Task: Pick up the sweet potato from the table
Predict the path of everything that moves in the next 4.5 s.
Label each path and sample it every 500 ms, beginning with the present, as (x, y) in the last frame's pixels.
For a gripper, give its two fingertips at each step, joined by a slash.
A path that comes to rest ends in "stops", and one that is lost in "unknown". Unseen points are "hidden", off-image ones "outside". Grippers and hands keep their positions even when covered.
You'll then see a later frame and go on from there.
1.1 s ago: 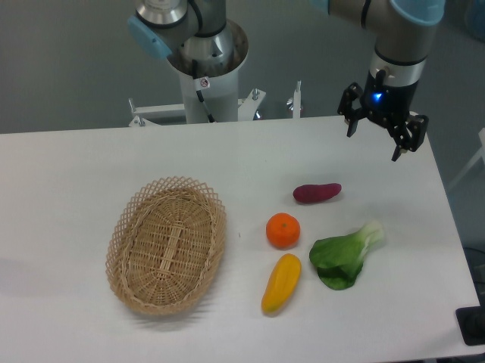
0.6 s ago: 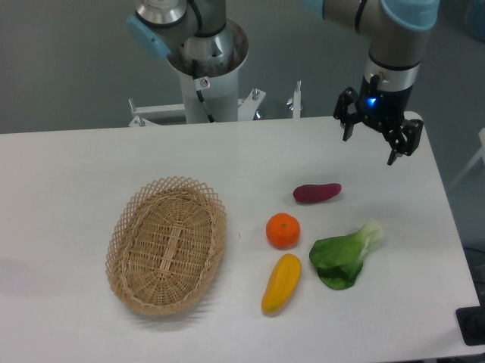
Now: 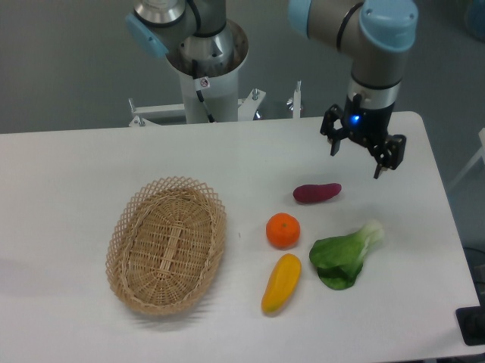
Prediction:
purple sweet potato: (317, 193) (317, 193) (317, 193) (317, 193) (317, 193) (318, 193) (322, 195) (324, 199) (323, 202) (322, 206)
gripper: (378, 174)/(337, 154) (359, 182)/(324, 161) (341, 192)/(317, 164) (336, 196)/(316, 167) (333, 202)/(313, 173) (328, 194)/(320, 184) (334, 192)/(327, 184) (342, 203)/(332, 196) (329, 208)/(316, 203) (337, 208)/(322, 203)

